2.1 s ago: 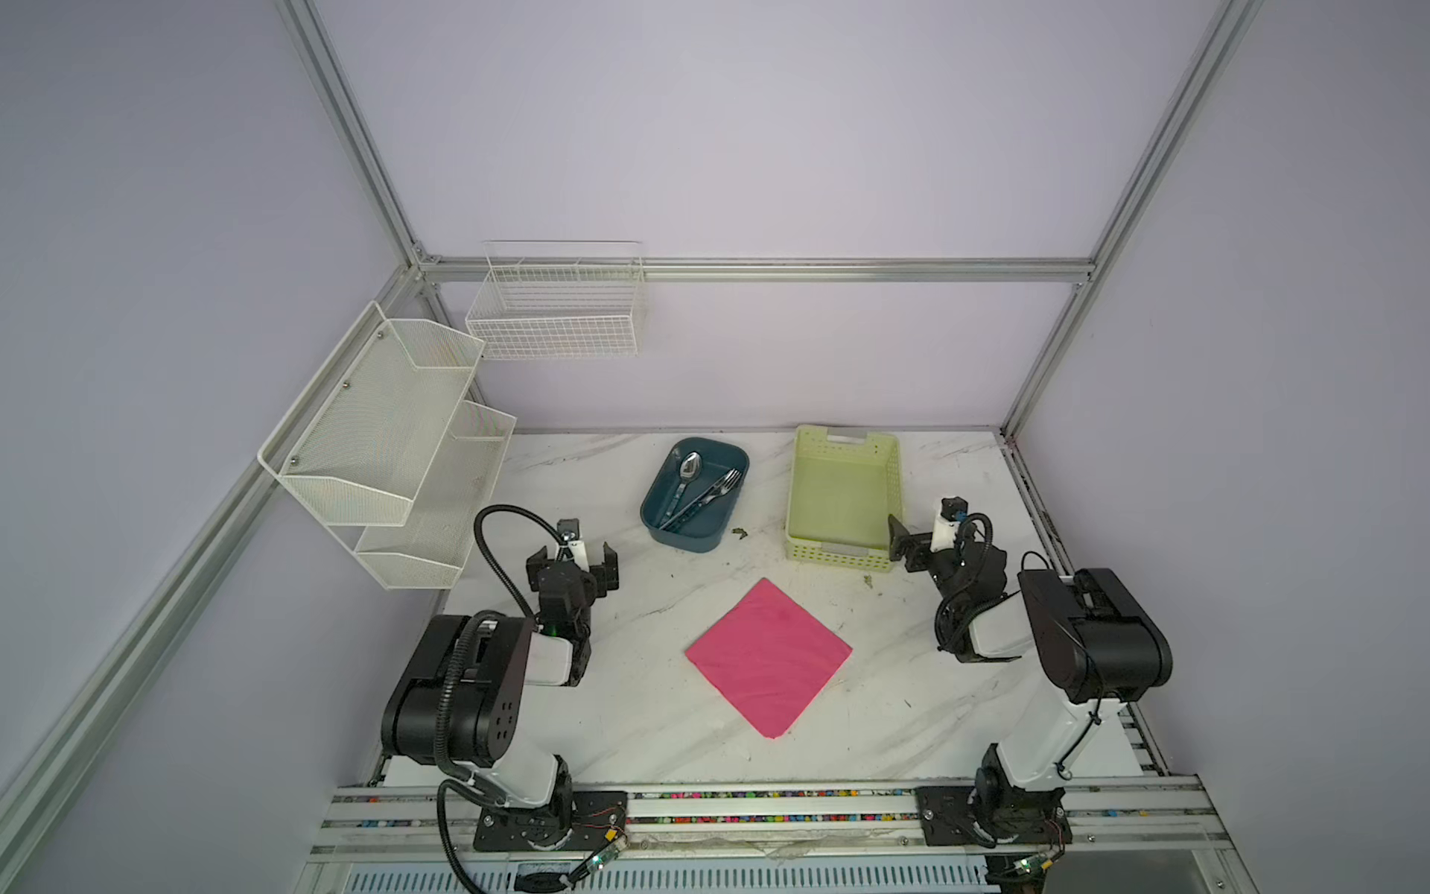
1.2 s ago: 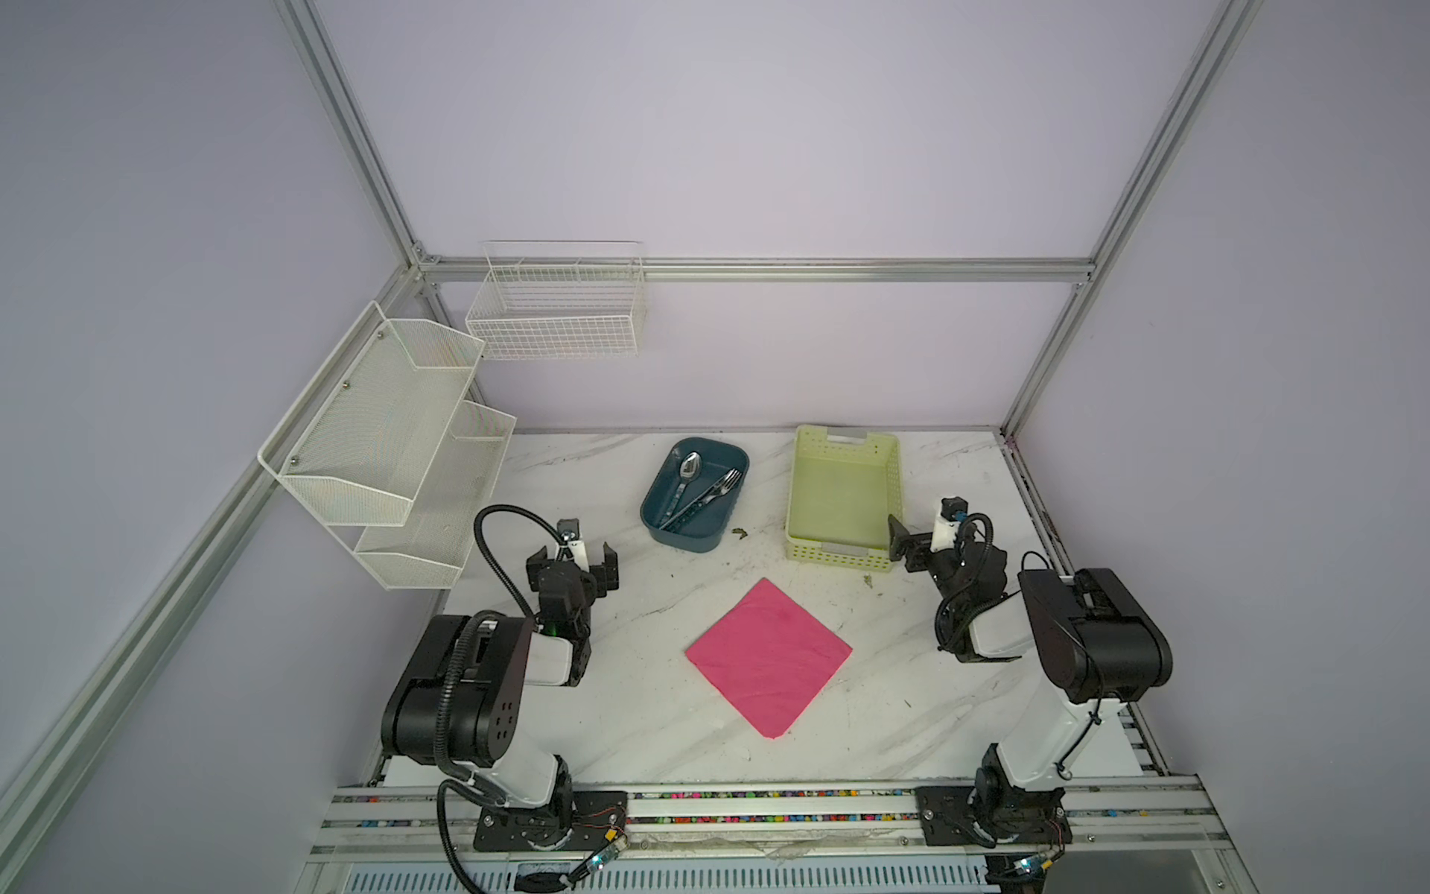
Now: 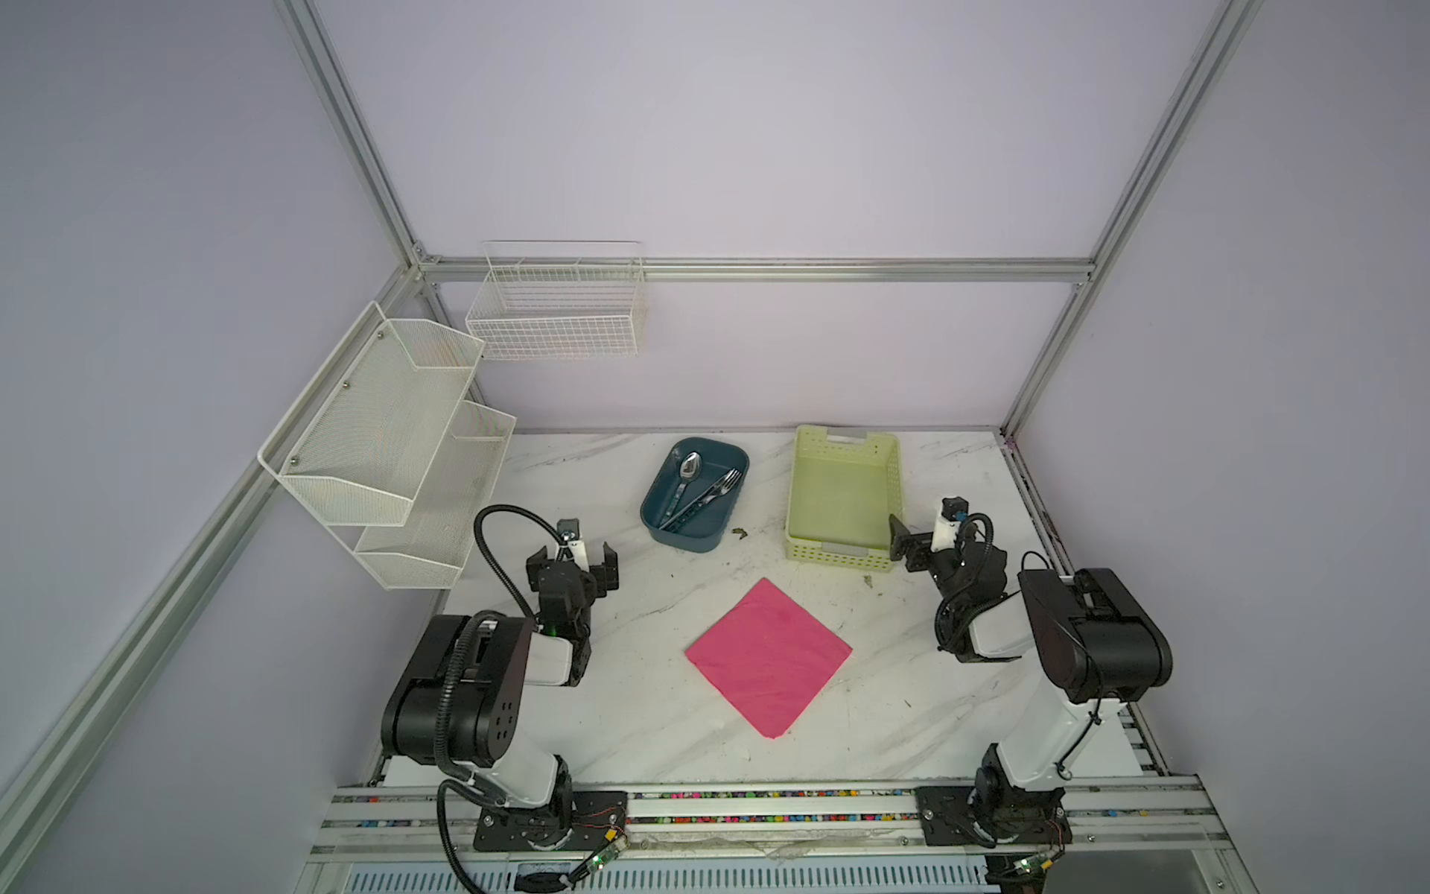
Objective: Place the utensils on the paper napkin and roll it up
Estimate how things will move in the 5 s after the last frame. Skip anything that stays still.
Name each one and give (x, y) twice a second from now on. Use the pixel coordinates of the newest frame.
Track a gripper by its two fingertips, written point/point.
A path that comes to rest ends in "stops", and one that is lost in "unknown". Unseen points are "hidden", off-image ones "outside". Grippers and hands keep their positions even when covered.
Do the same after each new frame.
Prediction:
robot's left gripper: (549, 548)/(603, 546) (549, 535)/(605, 535) (590, 509)/(640, 510) (624, 505)/(665, 505) (645, 512)/(684, 514) (651, 513)/(690, 514) (637, 514)/(682, 513) (659, 471)/(699, 473) (677, 486)/(700, 488) (680, 487)/(693, 489) (680, 493)/(689, 495)
robot's right gripper: (892, 518)/(940, 511) (912, 486)/(962, 483) (910, 473)/(939, 476) (878, 506)/(899, 512) (849, 515)/(866, 519) (852, 531)/(872, 537) (871, 532)/(893, 538) (876, 521)/(898, 527) (877, 513)/(899, 519) stops

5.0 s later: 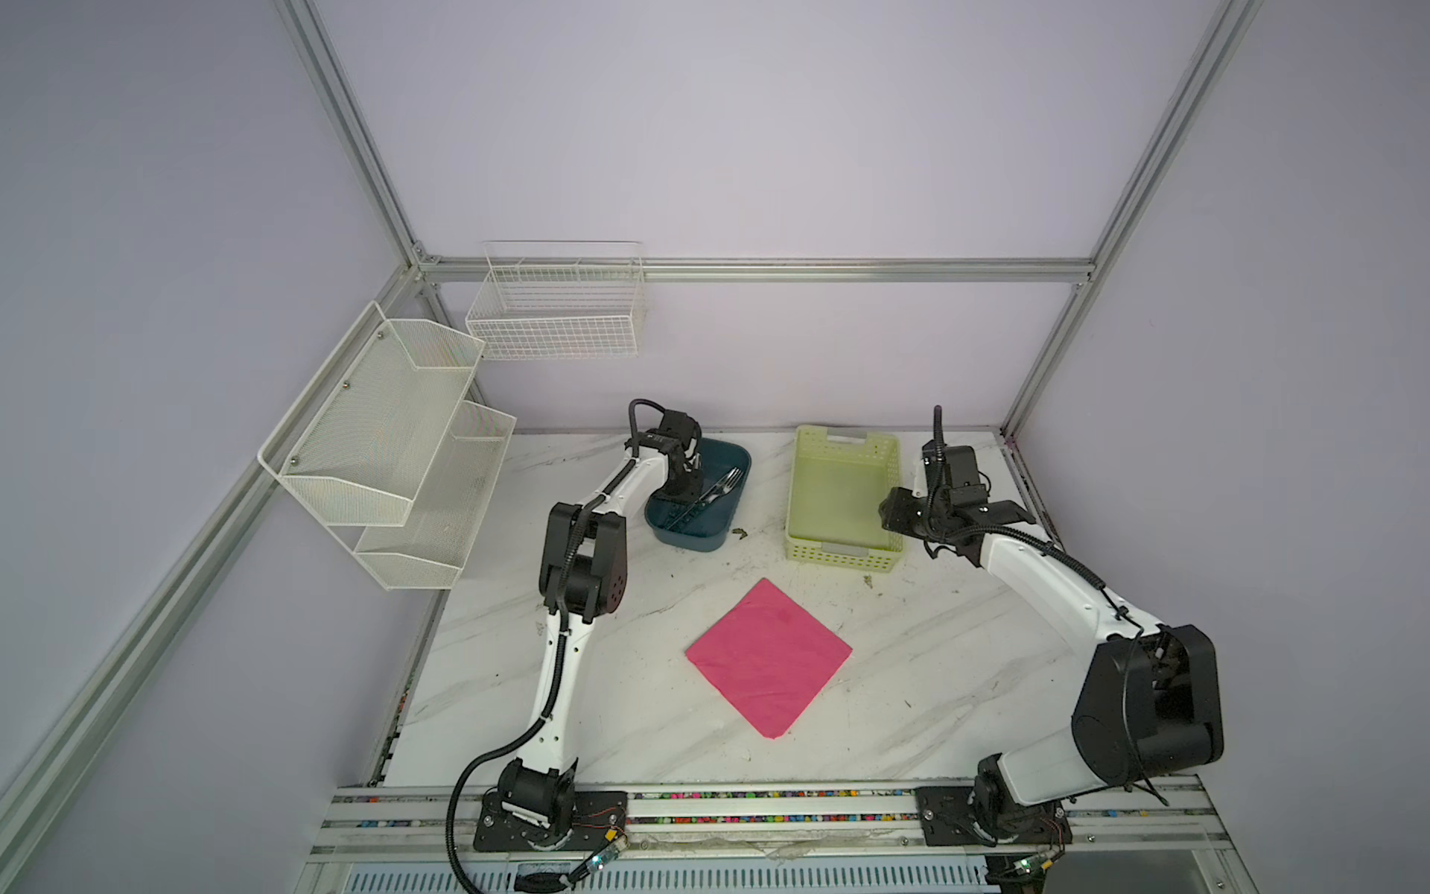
teal-handled spoon: (682, 489) (677, 487) (668, 492) (666, 492) (661, 481) (659, 478) (693, 530) (735, 597) (756, 630) stops
robot's left gripper: (680, 493)/(689, 495) (676, 493)/(681, 494) (668, 501)/(672, 502) (666, 504)/(669, 504) (664, 482)/(667, 482) (662, 474)/(666, 474) (696, 521)/(700, 521) (733, 593)/(738, 592) (754, 629)/(759, 629) stops

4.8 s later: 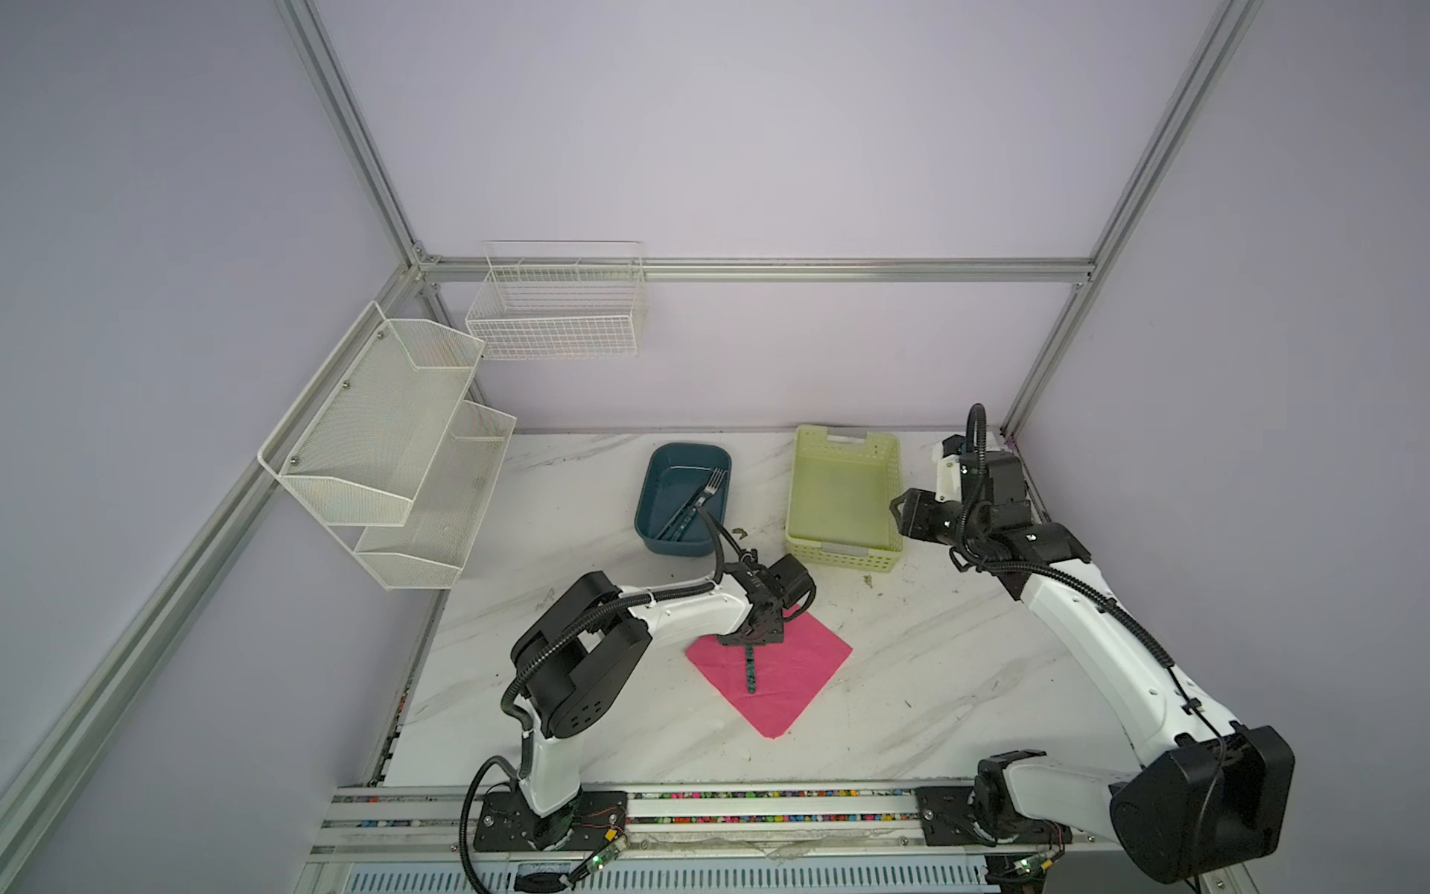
robot's left gripper: (747, 628)/(751, 628) (747, 629)/(751, 629) (748, 628)/(752, 628) (751, 628)/(755, 628) (751, 629)/(758, 629) (750, 629)/(758, 629) (744, 630)/(758, 631) (743, 610)/(761, 612) (718, 555)/(741, 561) (697, 506)/(710, 511) (701, 508)/(708, 511)

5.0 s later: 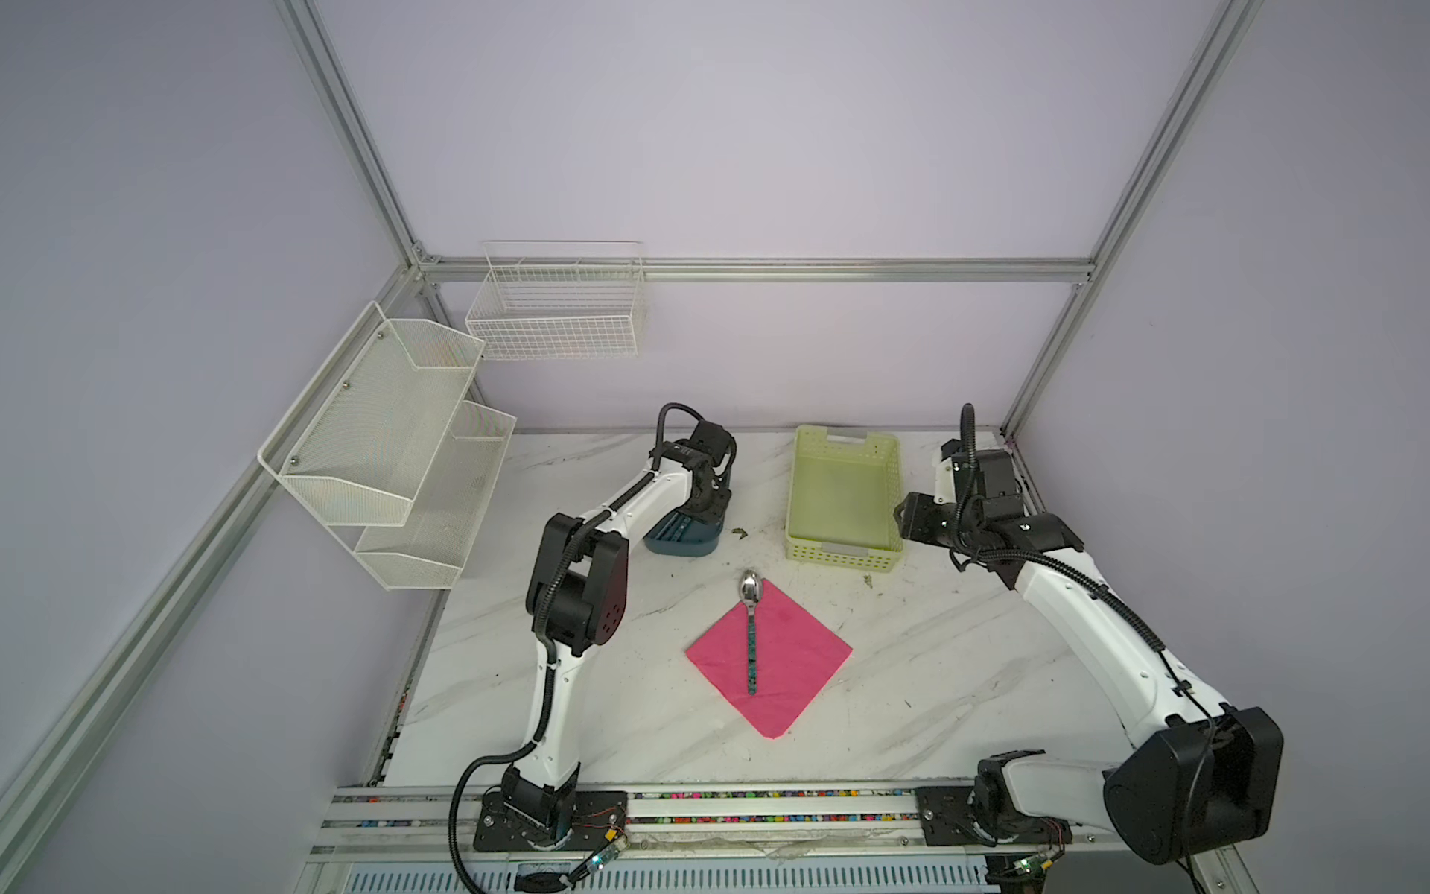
robot's left gripper: (701, 508)/(708, 511) (695, 508)/(702, 510) (693, 505)/(701, 508) (694, 504)/(703, 506) (693, 499)/(704, 503) (696, 500)/(700, 501) (691, 498)/(701, 501) (695, 501)/(699, 502) (694, 495)/(697, 496) (693, 473)/(697, 474) (696, 452)/(700, 453)

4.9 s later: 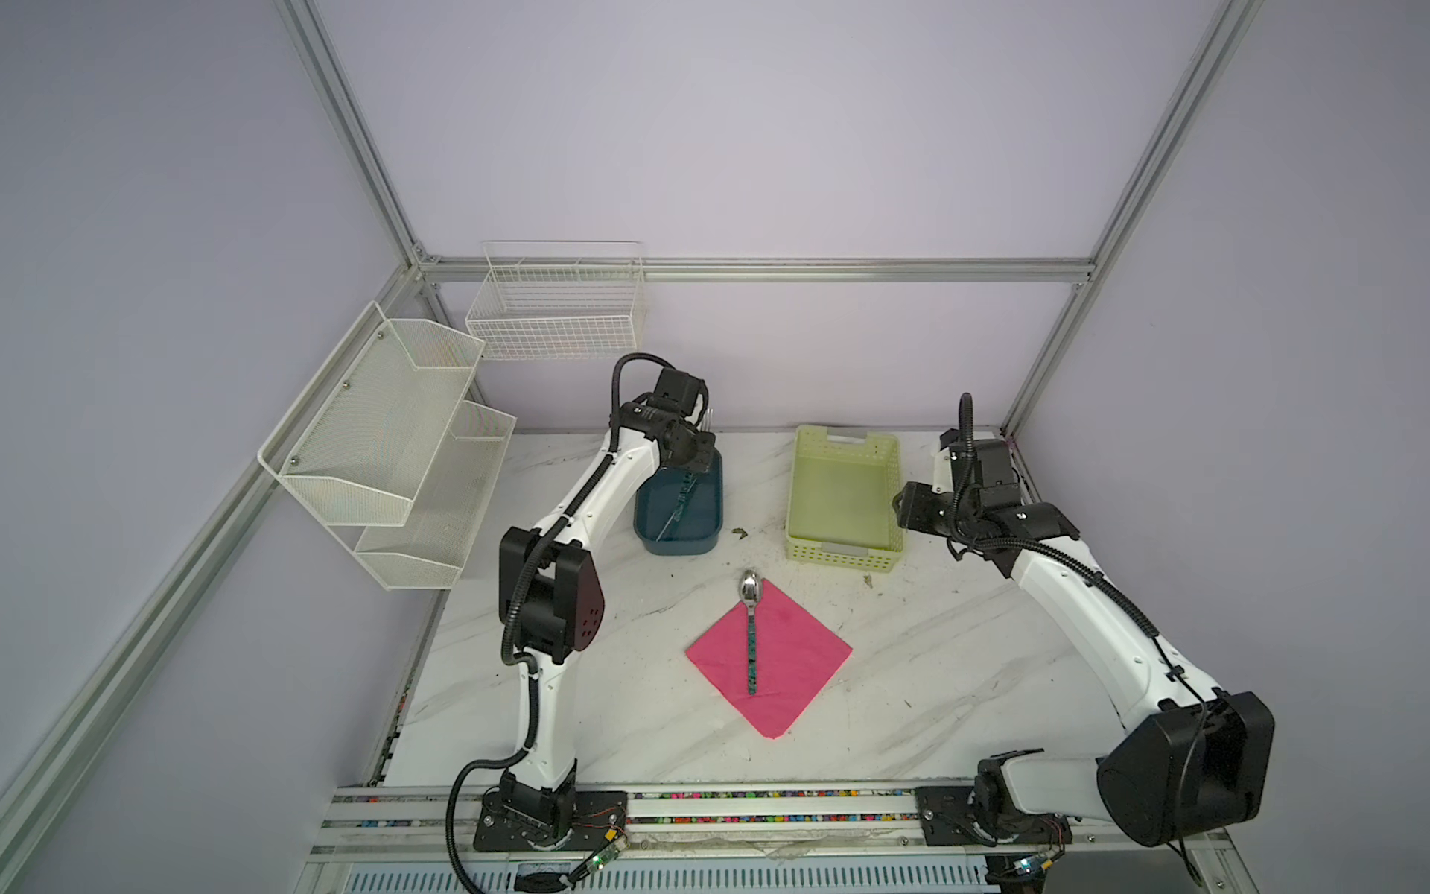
teal-handled fork: (686, 476) (709, 518) (742, 579) (775, 624) (782, 633) (778, 633) (775, 635) stops
robot's left gripper: (696, 455)/(699, 456) (715, 492)/(719, 493) (742, 562)/(747, 562) (779, 612)/(783, 611) (781, 619)/(785, 618) (777, 619)/(781, 619) (775, 619)/(779, 619) (771, 624)/(775, 624) stops

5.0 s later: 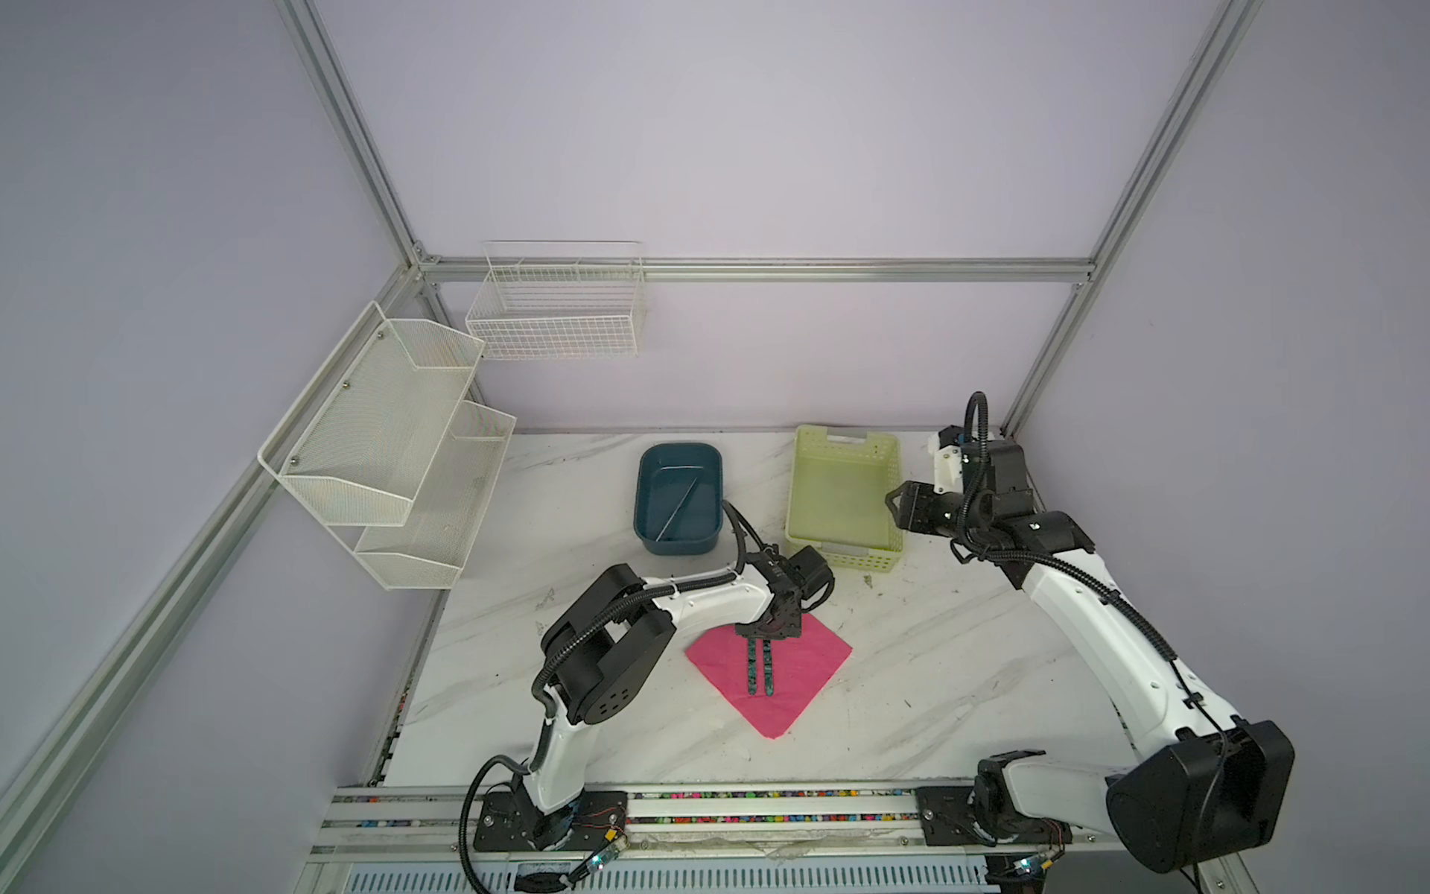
robot's left gripper: (762, 624)/(771, 624) (758, 624)/(770, 625) (766, 601)/(779, 602) (747, 587)/(768, 587) (750, 609)/(774, 609) (745, 618)/(772, 617) stops

